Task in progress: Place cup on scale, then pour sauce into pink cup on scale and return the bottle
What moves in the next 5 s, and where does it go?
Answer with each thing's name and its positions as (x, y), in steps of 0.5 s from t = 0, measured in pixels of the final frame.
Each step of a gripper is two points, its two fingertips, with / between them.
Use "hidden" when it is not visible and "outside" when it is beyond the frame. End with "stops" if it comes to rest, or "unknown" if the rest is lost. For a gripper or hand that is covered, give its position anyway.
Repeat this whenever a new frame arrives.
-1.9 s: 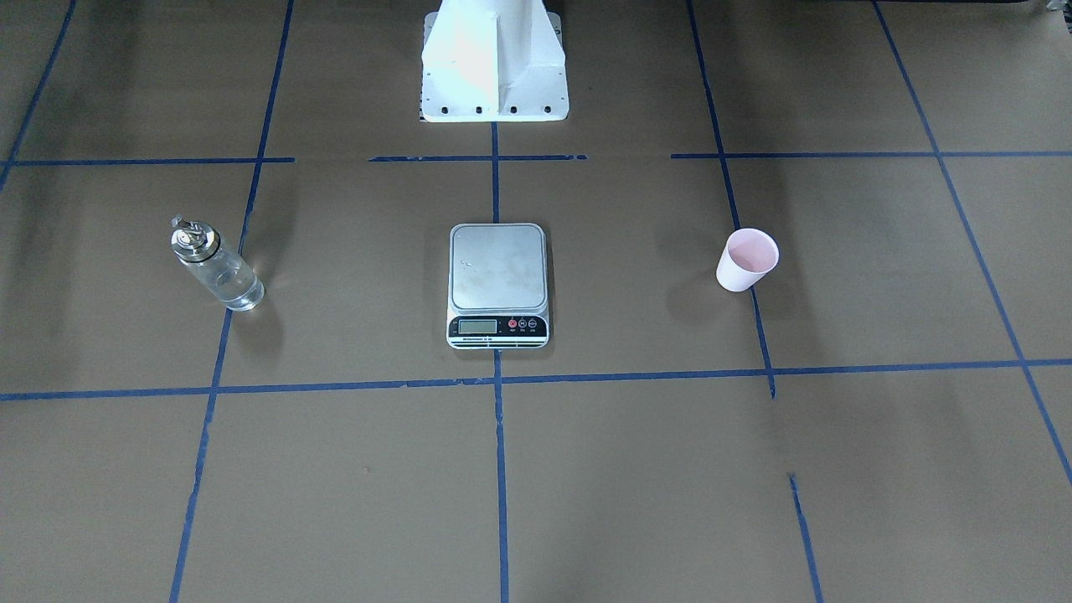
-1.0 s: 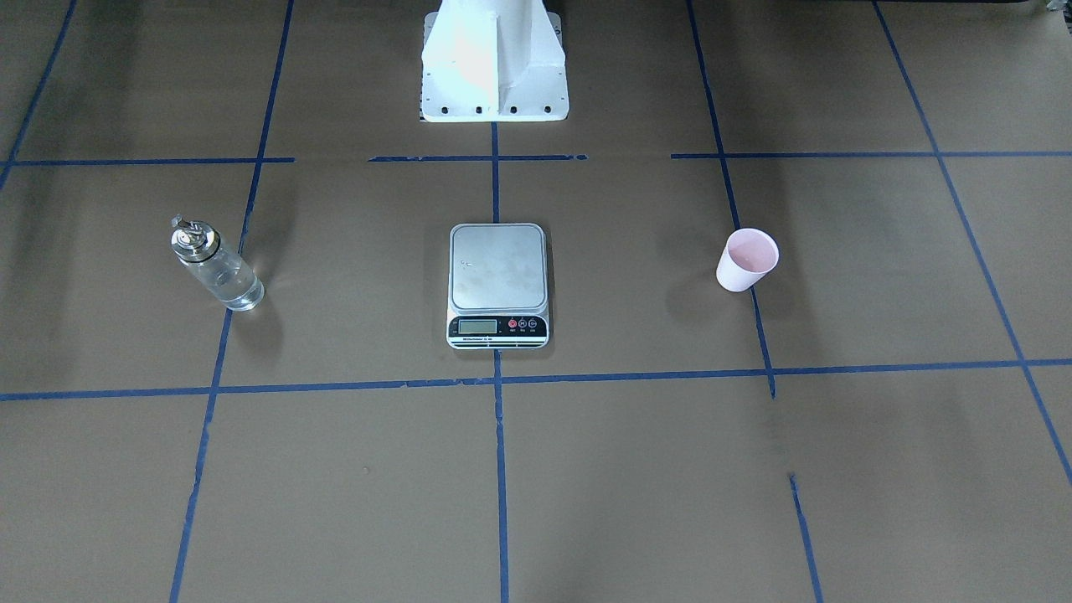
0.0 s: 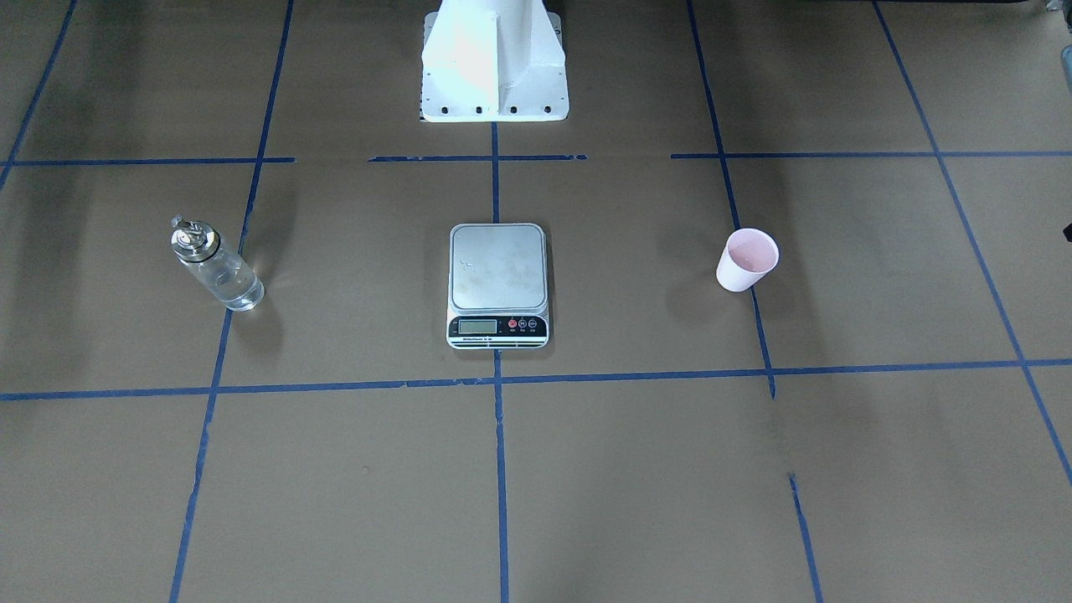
pink cup: (747, 260) (747, 260) (747, 260) (747, 260) (739, 258) (720, 253) (676, 252) (564, 258) (525, 248) (503, 244) (501, 246)
robot's left gripper: outside/(1070, 238) (1002, 268)/(944, 254) (843, 253)/(791, 239) (801, 245)/(753, 233) (783, 246)/(743, 236) (753, 246)/(752, 245) (711, 251)/(709, 250) (581, 252)/(579, 252) (537, 246)/(534, 246) (528, 231)/(526, 231) (526, 236)/(524, 236)
robot's right gripper: outside outside outside outside outside outside outside (10, 308)/outside (22, 306)/outside stops

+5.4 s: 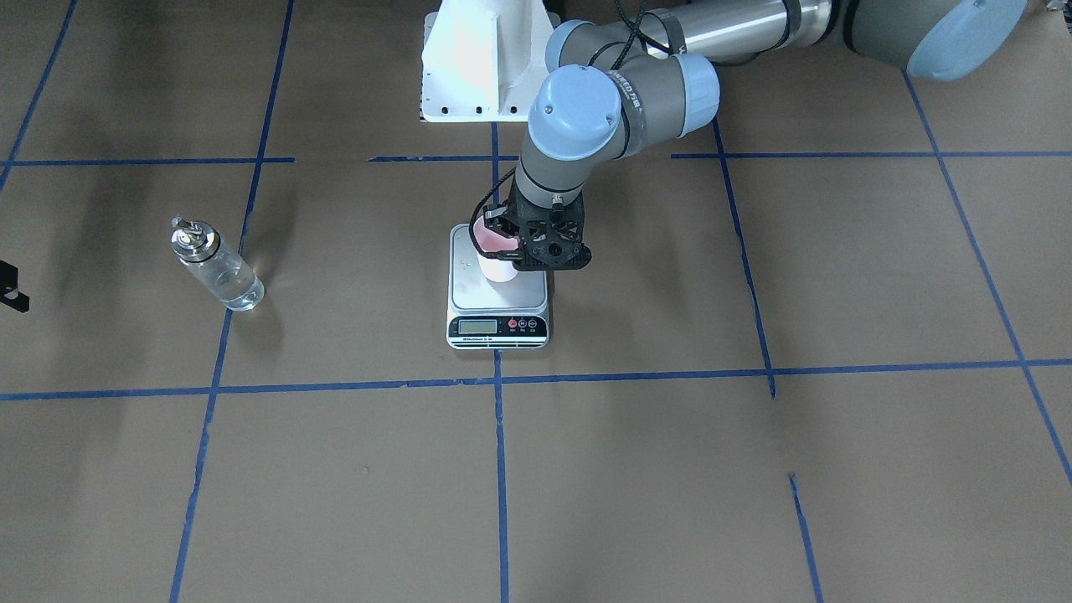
robot's left gripper: (524, 239)/(521, 239) (522, 238)/(519, 238) (536, 236)/(496, 235) (570, 211)/(515, 204) (629, 222)/(571, 215) (653, 236)/(594, 231) (676, 254)/(616, 251) (736, 274)/(673, 269) (771, 284)/(706, 277) stops
robot's right gripper: (27, 306)/outside (27, 306)/outside (28, 306)/outside (59, 309)/outside (115, 291)/(56, 317) (157, 254)/(102, 283) (236, 215)/(182, 246) (254, 221)/(196, 245) (245, 231)/(182, 247) (249, 236)/(186, 247) (244, 248)/(181, 253)

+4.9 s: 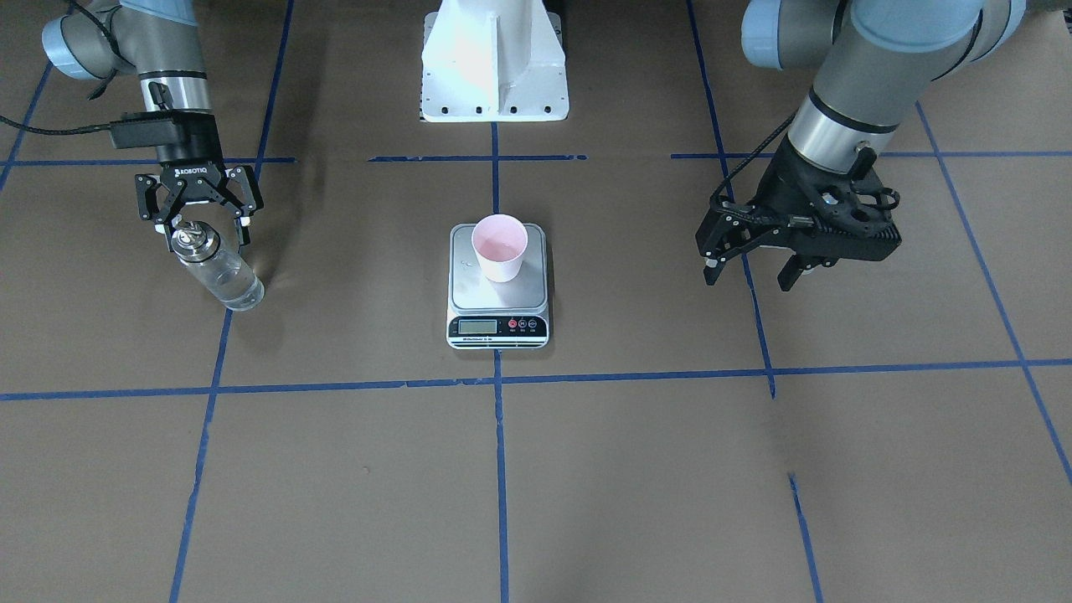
clear glass bottle with metal spout: (218, 266) (218, 266) (218, 266) (218, 266) (218, 266) (218, 264) (218, 262) (241, 254) (297, 236) (353, 219) (390, 209)
robot's left gripper: (778, 285)/(710, 279) (778, 284)/(709, 278) (778, 284)/(709, 278) (777, 283)/(709, 277) (781, 284)/(712, 280) (781, 284)/(712, 280) (784, 284)/(715, 281) (788, 283)/(718, 280) (802, 279)/(732, 275) (811, 279)/(741, 274) (832, 286)/(759, 274)
robot's right gripper: (243, 246)/(180, 252) (254, 261)/(192, 264) (262, 274)/(200, 275) (256, 279)/(194, 279) (252, 282)/(189, 282) (255, 282)/(193, 282) (248, 282)/(204, 283) (260, 280)/(213, 280) (305, 270)/(256, 269) (376, 248)/(327, 245) (417, 229)/(372, 227)

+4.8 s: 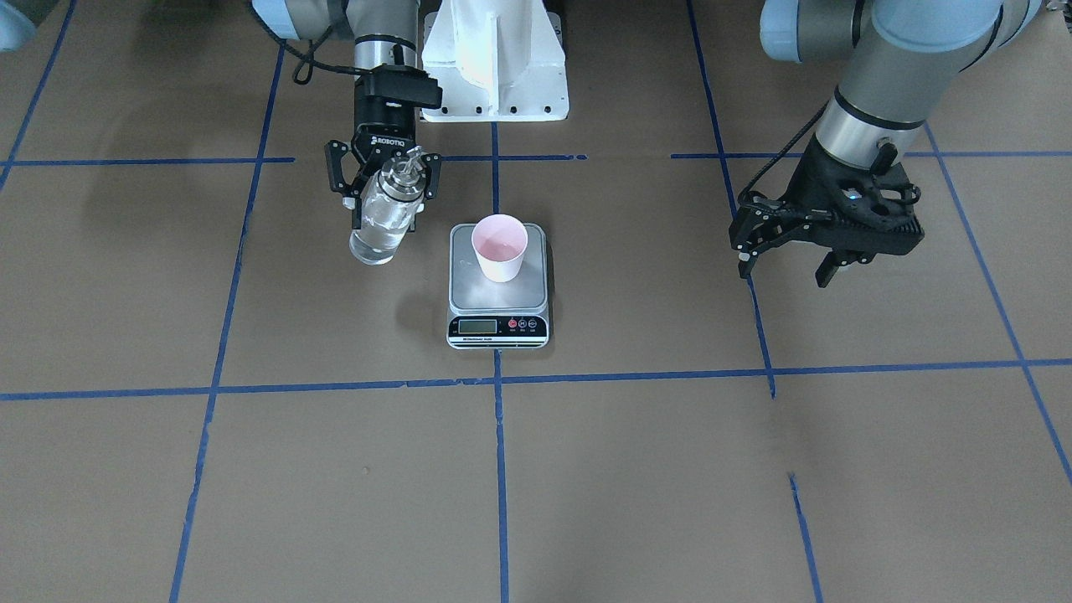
clear glass bottle with metal spout: (387, 208) (394, 210) (401, 214) (404, 225) (407, 236) (406, 244) (400, 248) (393, 251) (389, 247) (385, 244) (380, 239)
robot's left gripper: (816, 282)/(745, 273) (881, 292)/(803, 276) (987, 300)/(902, 282) (1012, 302)/(928, 285) stops
robot's right gripper: (407, 234)/(360, 231) (414, 230)/(374, 224) (402, 235)/(372, 227) (394, 246)/(371, 237) (394, 253)/(378, 244) (401, 265)/(389, 255) (388, 271)/(383, 260) (378, 272)/(380, 260) (375, 270)/(381, 258) (370, 263)/(379, 251) (364, 263)/(375, 250)

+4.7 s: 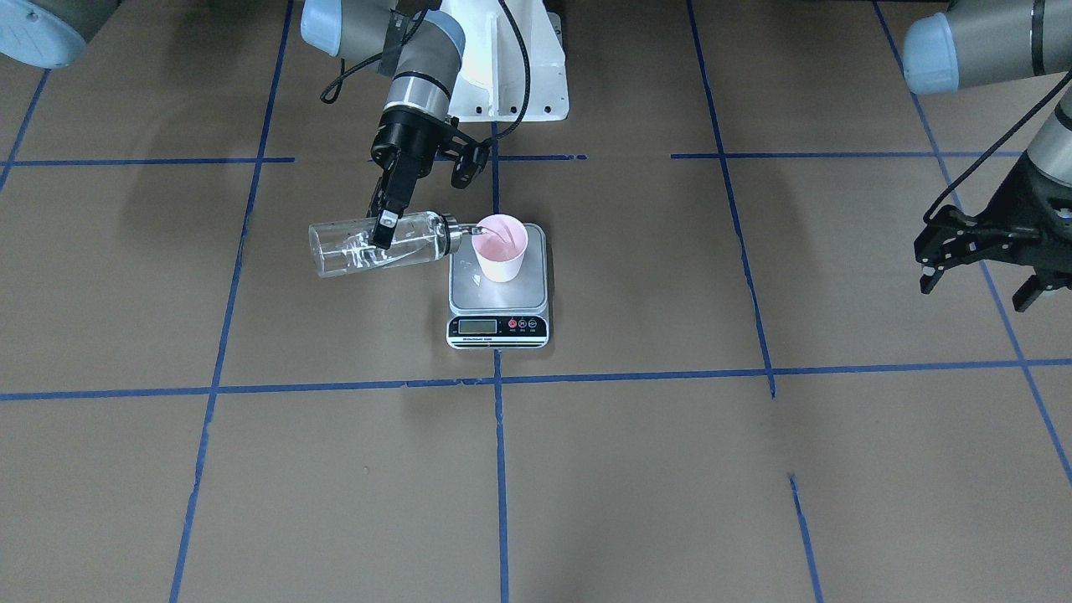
clear glass bottle with metal spout: (384, 243) (378, 237) (372, 232) (363, 229) (347, 231) (321, 239) (295, 247) (270, 255) (245, 263) (227, 270) (229, 273)
robot's right gripper: (367, 263)/(378, 251) (362, 262)/(374, 249) (354, 253)/(363, 239) (347, 250)/(345, 235) (358, 253)/(334, 238) (380, 255)/(335, 248) (343, 266)/(294, 264) (290, 283)/(244, 278) (256, 291)/(213, 283) stops

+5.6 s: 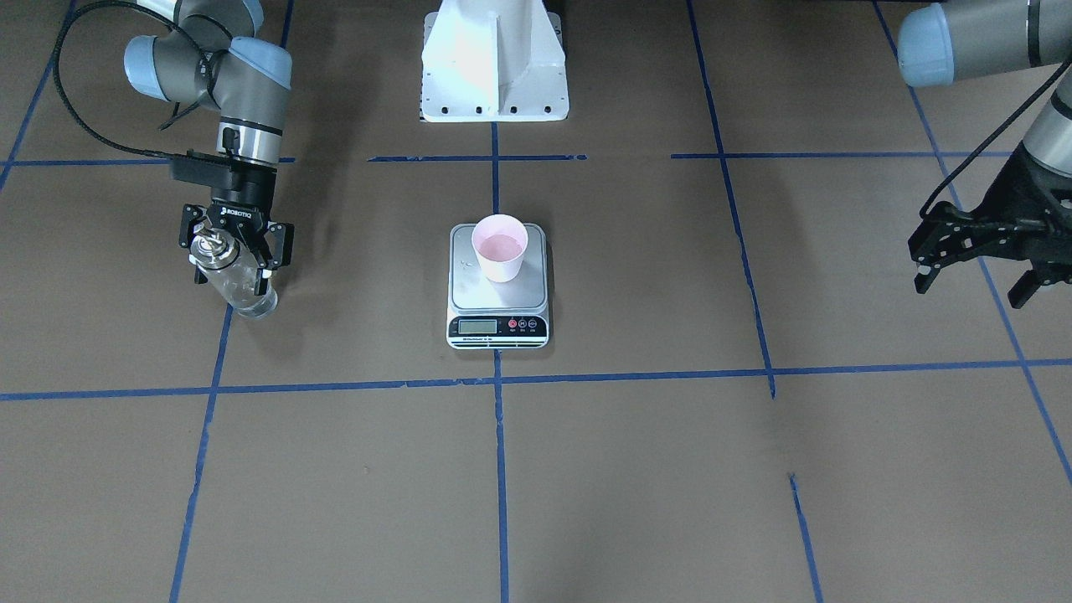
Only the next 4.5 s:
robot's left gripper: (1008, 303)/(921, 288) (1008, 303)/(921, 288) (1008, 302)/(921, 288) (1010, 304)/(923, 290) (1012, 319)/(927, 302) (1045, 330)/(957, 312) outside/(1044, 333) outside outside outside
robot's right gripper: (256, 296)/(205, 285) (265, 289)/(207, 277) (270, 256)/(212, 247) (260, 221)/(200, 215) (219, 214)/(152, 209) (130, 225)/(54, 229) outside outside outside outside

